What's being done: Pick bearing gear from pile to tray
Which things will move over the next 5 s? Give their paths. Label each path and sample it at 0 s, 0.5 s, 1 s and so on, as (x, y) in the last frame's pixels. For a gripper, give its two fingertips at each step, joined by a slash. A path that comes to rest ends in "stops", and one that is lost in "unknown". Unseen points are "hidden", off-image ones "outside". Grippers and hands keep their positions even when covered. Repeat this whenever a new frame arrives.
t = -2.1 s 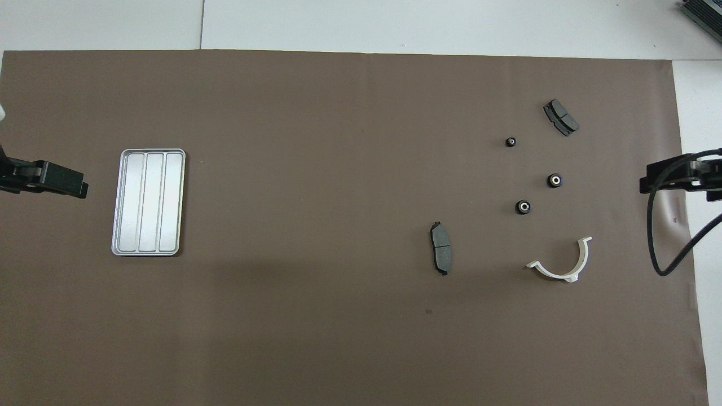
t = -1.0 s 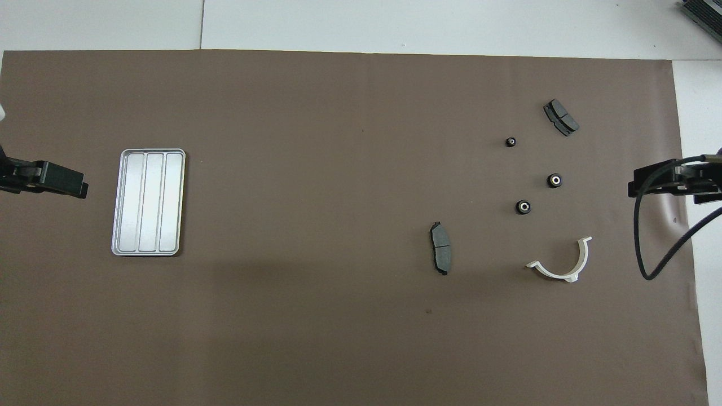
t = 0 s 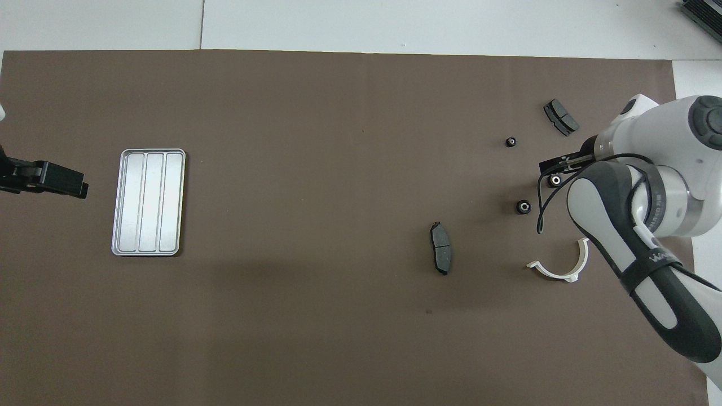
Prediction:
black bearing gear: (554, 180) (554, 180) (554, 180) (554, 180) hidden hidden hidden hidden hidden (328, 227) (328, 227)
robot's left gripper: (83, 191)/(21, 187) (83, 191)/(21, 187) (83, 191)/(21, 187) (83, 191)/(21, 187) (83, 191)/(21, 187) (83, 191)/(21, 187) (83, 191)/(21, 187) (83, 191)/(21, 187) (83, 191)/(21, 187) (84, 193)/(22, 189) (147, 189)/(89, 184)
robot's right gripper: (578, 169)/(539, 179) (584, 177)/(548, 187) (572, 179)/(547, 186) (568, 178)/(548, 183) (563, 179)/(549, 182) (553, 170)/(538, 173) (467, 173)/(450, 171) (378, 206)/(362, 203) (339, 224)/(325, 221) (345, 223)/(316, 217) (432, 177)/(388, 171)

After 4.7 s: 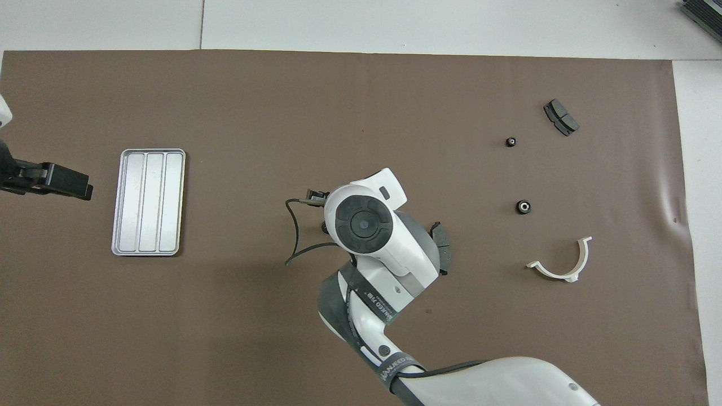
black bearing gear: (328, 227) (328, 227) (328, 227) (328, 227) hidden hidden hidden hidden hidden (156, 187) (157, 193)
robot's left gripper: (87, 193)/(26, 188) (199, 196)/(144, 191) (295, 203)/(247, 201) (320, 209)/(277, 207) (344, 219)/(305, 217) (343, 220)/(308, 219) (336, 226)/(322, 226) (313, 212)/(298, 213) (216, 176)/(201, 179) (164, 180)/(149, 184) (159, 191)/(144, 194)
robot's right gripper: (363, 209)/(324, 200) (471, 173)/(427, 172) (538, 181)/(498, 189) (545, 198)/(508, 208) (533, 204)/(512, 210) (528, 206)/(515, 209) (527, 199)/(513, 202) (495, 185)/(480, 186) (400, 207)/(385, 204) (342, 212)/(328, 209) (358, 208)/(327, 202)

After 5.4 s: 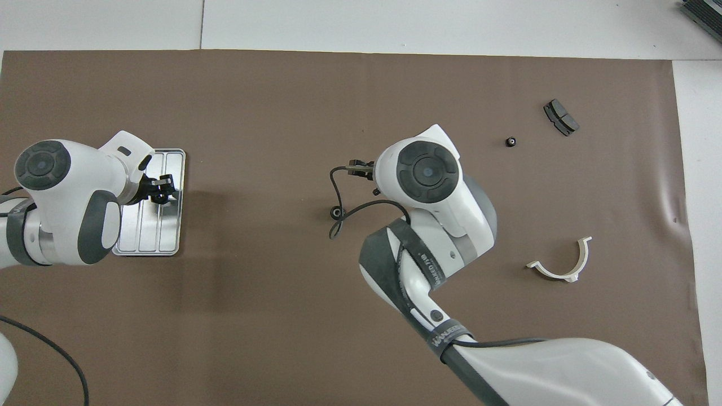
black bearing gear: (336, 213) (336, 213) (336, 213) (336, 213) hidden hidden hidden hidden hidden (133, 200) (133, 213)
small black bearing gear: (511, 142) hidden hidden hidden hidden hidden hidden hidden hidden hidden (340, 213)
robot's left gripper: (169, 190)/(147, 194) (192, 174)/(149, 179) (284, 196)/(241, 199) (339, 202)/(300, 206) (356, 207)/(323, 209) (351, 212)/(325, 214) (333, 209)/(320, 210) (258, 185)/(243, 188) (171, 179)/(155, 182) (143, 195)/(128, 199) (139, 209)/(124, 212)
robot's right gripper: (413, 175)/(370, 169) (518, 136)/(476, 141) (535, 140)/(497, 145) (524, 143)/(505, 146) (524, 144)/(507, 147) (517, 145)/(507, 146) (512, 145)/(502, 146) (438, 165)/(427, 165) (350, 206)/(341, 204) (350, 218)/(335, 215) (436, 163)/(393, 157)

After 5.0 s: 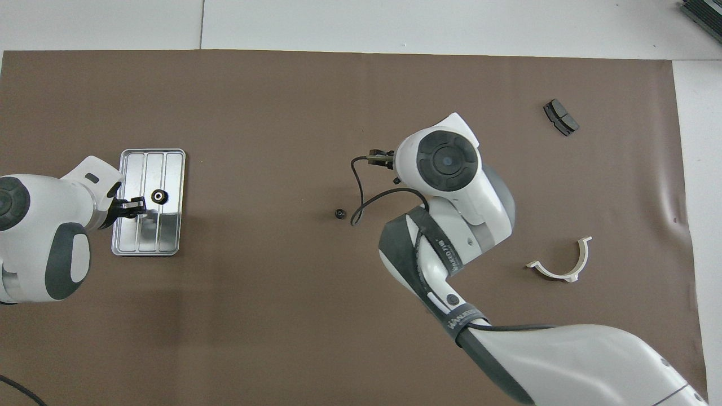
small black bearing gear: (340, 213) (340, 213) (340, 213) (340, 213) (340, 213) hidden hidden hidden hidden hidden (164, 165)
robot's left gripper: (139, 208)/(124, 211) (152, 210)/(115, 216) (194, 196)/(149, 197) (271, 204)/(227, 203) (337, 203)/(298, 202) (352, 205)/(319, 204) (354, 209)/(322, 208) (349, 210)/(327, 210) (341, 209)/(331, 209) (272, 182)/(262, 183) (183, 158)/(173, 159)
robot's right gripper: (424, 168)/(382, 162) (547, 145)/(498, 141) (639, 162)/(581, 155) (689, 202)/(626, 197) (679, 208)/(617, 203) stops

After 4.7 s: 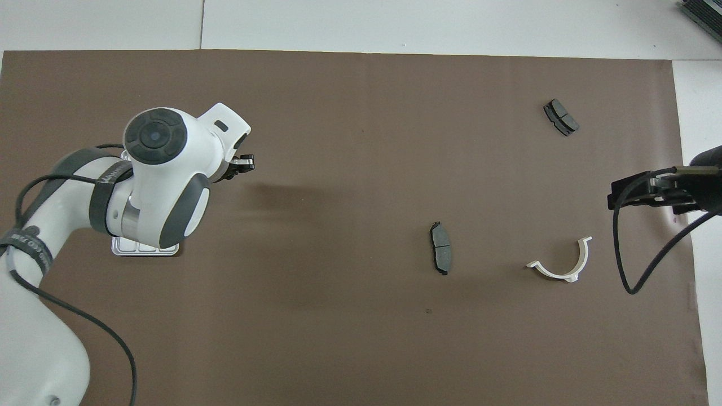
robot's left gripper: (233, 170)/(223, 171) (168, 160)/(158, 161) (164, 164)/(154, 164) (167, 164)/(146, 164) (166, 155)/(123, 154) (149, 151)/(102, 149) (134, 151)/(80, 147) (114, 187)/(55, 184) (95, 182)/(32, 176) (100, 196)/(38, 190) (103, 201)/(41, 195)

